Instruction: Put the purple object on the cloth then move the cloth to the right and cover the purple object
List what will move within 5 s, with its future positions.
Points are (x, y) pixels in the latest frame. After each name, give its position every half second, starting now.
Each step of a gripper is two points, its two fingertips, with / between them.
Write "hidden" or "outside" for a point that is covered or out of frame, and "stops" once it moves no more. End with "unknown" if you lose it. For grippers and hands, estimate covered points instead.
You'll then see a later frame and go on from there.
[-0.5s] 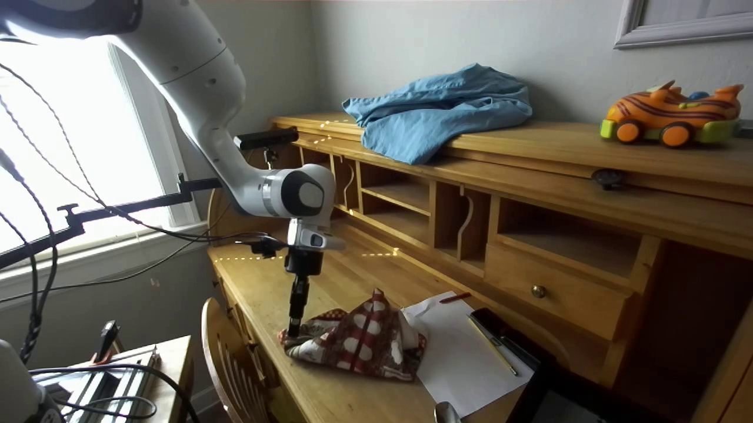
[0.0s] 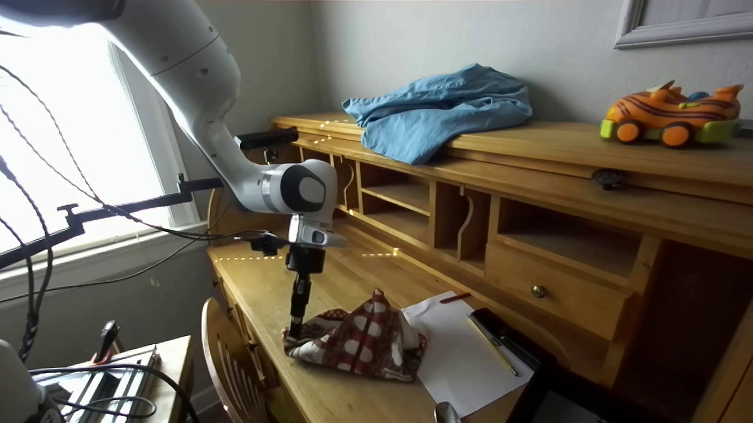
red and white patterned cloth: (361, 342) (363, 345) (366, 347) (371, 347) (377, 345) (384, 339) (387, 334) (388, 330) stops
gripper: (296, 334)/(296, 334) (304, 329)/(304, 329) (315, 328)/(316, 328) (330, 325)/(330, 325) (357, 303)/(357, 303) (382, 291)/(382, 291) (393, 289)/(393, 289) (392, 287)/(392, 287) (402, 282)/(401, 282) (396, 285)/(396, 285) (396, 286)/(387, 287)

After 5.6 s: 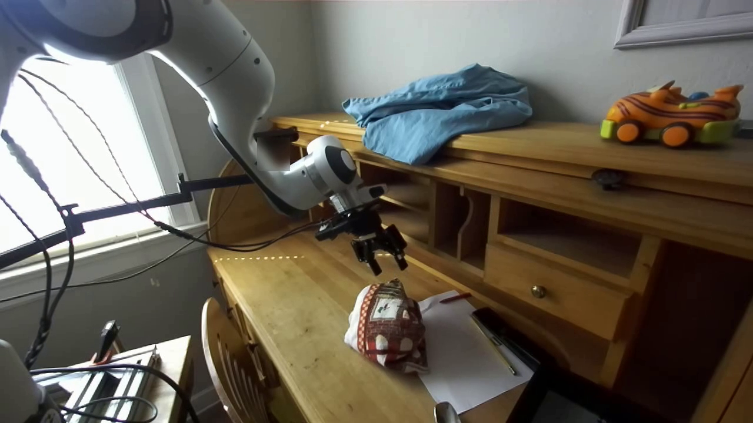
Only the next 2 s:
gripper: (403, 268)/(380, 273) (389, 257)/(368, 261) (350, 258)/(336, 258) (340, 257)/(327, 261) (334, 261)/(325, 256)

